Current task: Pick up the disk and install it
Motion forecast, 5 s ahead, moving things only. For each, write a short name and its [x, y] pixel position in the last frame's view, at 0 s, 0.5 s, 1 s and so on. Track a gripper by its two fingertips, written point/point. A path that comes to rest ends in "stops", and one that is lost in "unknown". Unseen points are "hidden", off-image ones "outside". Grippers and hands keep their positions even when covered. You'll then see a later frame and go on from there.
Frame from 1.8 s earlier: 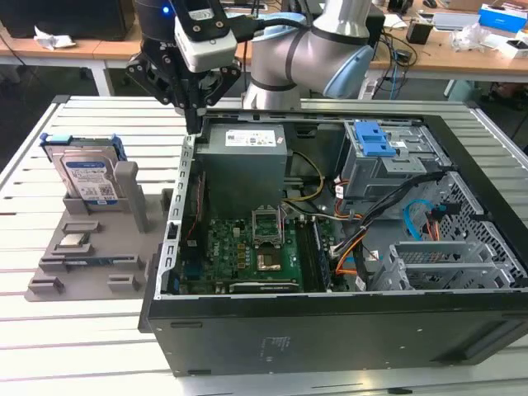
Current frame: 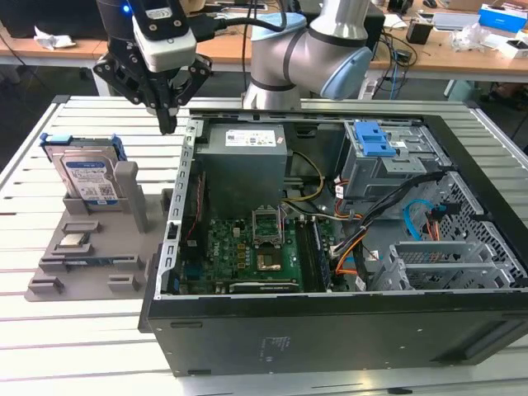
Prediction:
black robot gripper: [164, 133]/[171, 132] [159, 133]/[166, 132] [155, 133]/[161, 133] [150, 134]/[156, 133] [145, 134]/[152, 133] [140, 134]/[147, 133] [135, 134]/[142, 133] [131, 134]/[137, 133] [125, 134]/[131, 133] [119, 134]/[125, 133] [113, 134]/[119, 133]

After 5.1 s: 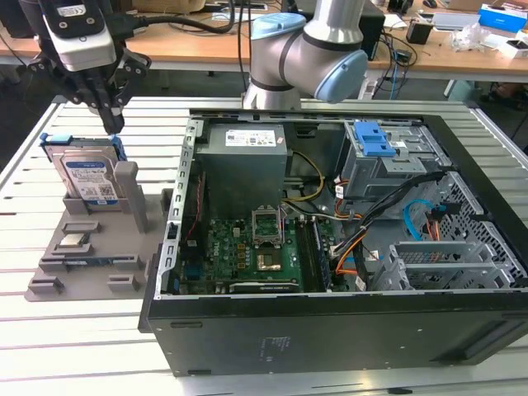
black robot gripper: [111, 134]/[118, 133] [106, 134]/[112, 133] [96, 134]/[103, 133] [89, 134]/[95, 133] [82, 134]/[89, 133] [76, 134]/[83, 133] [70, 134]/[76, 133] [62, 134]/[68, 133] [54, 134]/[61, 133] [48, 135]/[55, 133] [44, 135]/[51, 134]

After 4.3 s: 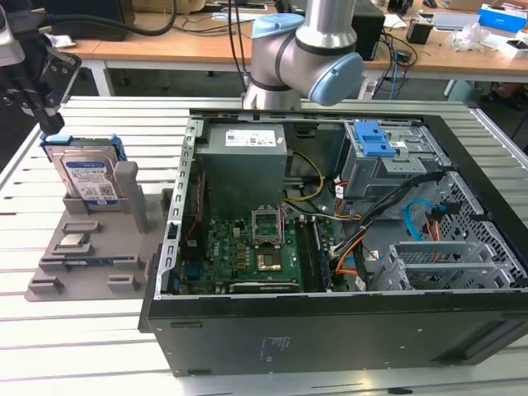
black robot gripper: [50, 134]/[56, 133] [46, 135]/[52, 133] [42, 135]/[48, 134] [38, 136]/[44, 134] [35, 136]/[42, 135] stops

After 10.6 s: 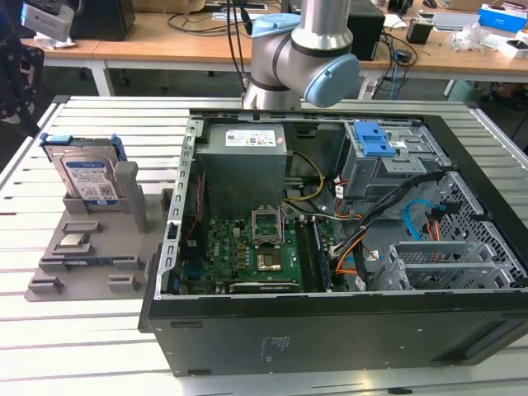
black robot gripper: [33, 137]/[37, 133] [33, 137]/[37, 133] [33, 137]/[36, 133] [33, 137]/[36, 133] [33, 137]/[36, 133] [33, 137]/[36, 133] [33, 137]/[35, 133] [33, 137]/[35, 133] [30, 140]/[37, 129] [26, 144]/[39, 124] [25, 145]/[40, 122]

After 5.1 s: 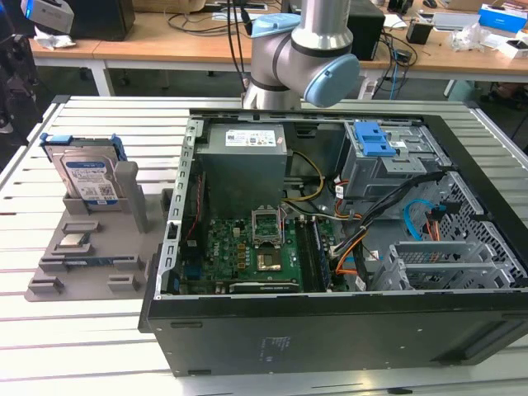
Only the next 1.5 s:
black robot gripper: [25, 145]/[40, 122] [27, 144]/[43, 121] [31, 142]/[48, 119] [35, 140]/[53, 118]

